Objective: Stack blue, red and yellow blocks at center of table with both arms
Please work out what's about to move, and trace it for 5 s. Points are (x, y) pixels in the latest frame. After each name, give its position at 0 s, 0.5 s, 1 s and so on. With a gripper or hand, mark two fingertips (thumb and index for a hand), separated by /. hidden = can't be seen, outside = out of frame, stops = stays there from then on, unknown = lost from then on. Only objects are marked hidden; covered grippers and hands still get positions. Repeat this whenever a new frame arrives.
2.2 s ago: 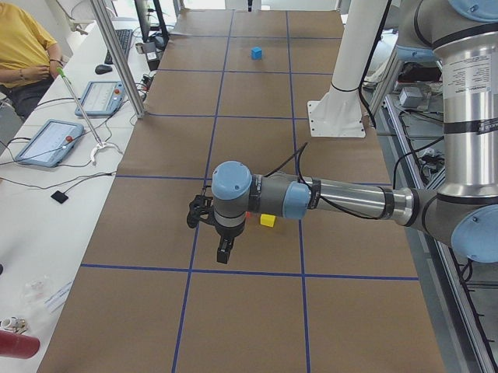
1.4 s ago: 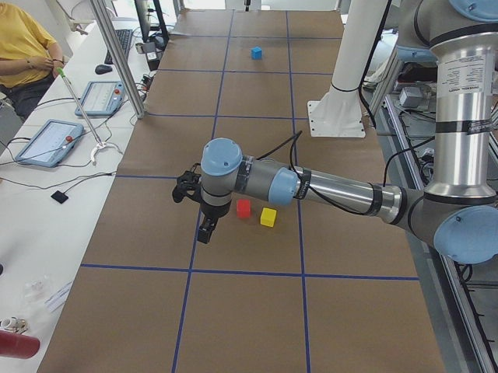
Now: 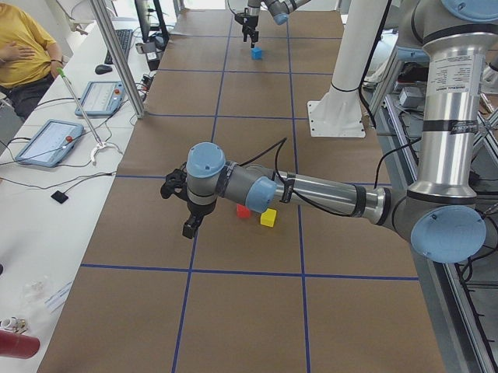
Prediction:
blue block: (256, 53) (256, 53) (256, 54) (247, 66) (238, 78) (233, 91) (237, 103) (242, 115) stops
hand on the left: (16, 43)/(33, 49) (19, 54)/(34, 60) (22, 65)/(35, 70) (26, 58)/(38, 64) (29, 52)/(41, 58) (32, 47)/(43, 54) stops
robot's left gripper: (192, 234)/(206, 212) (193, 234)/(207, 211) (195, 235)/(208, 212) (195, 235)/(209, 212) (196, 234)/(210, 211) (196, 234)/(209, 211) (195, 235)/(208, 212) (195, 235)/(208, 211) (193, 232)/(207, 209) (202, 222)/(214, 200) (218, 215)/(223, 194)
robot's right gripper: (253, 52)/(246, 47) (259, 58)/(252, 52) (261, 60)/(257, 57) (251, 60)/(247, 57) (239, 72)/(237, 68) (237, 101)/(237, 95) (244, 118)/(244, 113) (243, 119)/(243, 111) (224, 97)/(225, 87) (212, 60)/(210, 52) (215, 36)/(210, 30)

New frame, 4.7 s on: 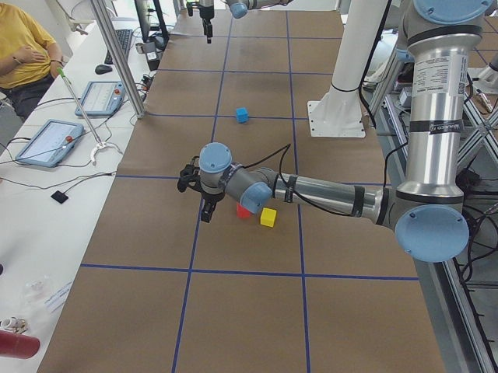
red block: (244, 208) (244, 208) (244, 208) (243, 207) (242, 201) (241, 168) (240, 131) (240, 98) (239, 103) (239, 107) (240, 108)
robot's left gripper: (208, 218)/(217, 196) (223, 215)/(228, 194) (233, 216)/(237, 198) (239, 218)/(243, 201) (240, 211)/(242, 201) (228, 162)/(230, 153) (236, 116)/(237, 108) (239, 105)/(238, 99) (238, 112)/(237, 106) stops
robot's right gripper: (211, 48)/(208, 41) (220, 28)/(214, 23) (226, 22)/(220, 17) (227, 22)/(220, 17) (228, 22)/(222, 17) (232, 20)/(227, 15) (234, 18)/(230, 13) stops

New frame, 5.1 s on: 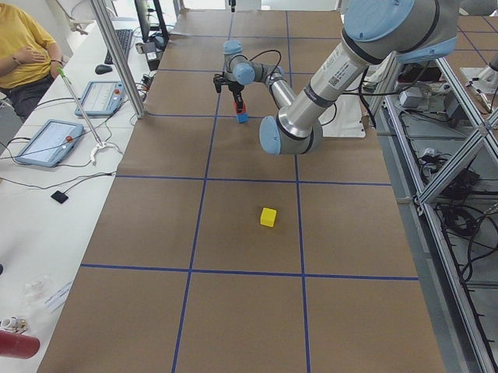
yellow block: (268, 218) (268, 218) (268, 218) (268, 218) (268, 218) (268, 218) (268, 218) (268, 219) (268, 219) (265, 193) (255, 158)
robot's left gripper: (240, 114)/(238, 107) (240, 114)/(238, 106) (239, 110)/(237, 99) (232, 128)/(237, 115) (232, 181)/(243, 165) (248, 214)/(257, 196) (258, 216)/(263, 196) (263, 222)/(269, 203) (265, 225)/(269, 213) (265, 201)/(269, 191) (242, 151)/(244, 142)

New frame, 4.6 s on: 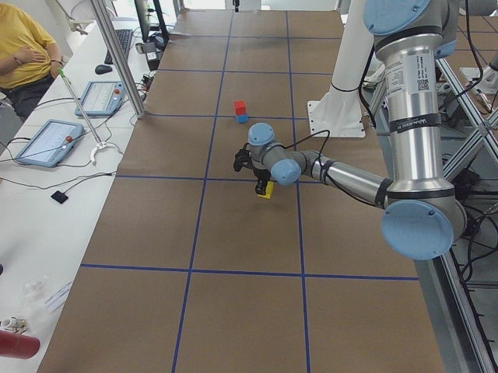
yellow block: (265, 189) (253, 152) (241, 116) (236, 98) stops
robot's left gripper: (263, 195)/(266, 185) (241, 143)/(242, 134) (239, 108)/(238, 101) (236, 101)/(235, 94) (237, 102)/(236, 95) (238, 102)/(237, 96) (238, 102)/(237, 95) (239, 101)/(237, 90) (239, 105)/(239, 92) (219, 135)/(225, 120) (212, 206)/(221, 185)
robot's right gripper: (238, 18)/(235, 12) (238, 18)/(235, 12) (237, 18)/(235, 12) (237, 18)/(234, 12) (237, 18)/(234, 12) (237, 18)/(234, 12) (237, 18)/(234, 12) (237, 18)/(234, 12) (236, 14)/(235, 8) (239, 8)/(238, 2) (240, 8)/(239, 2)

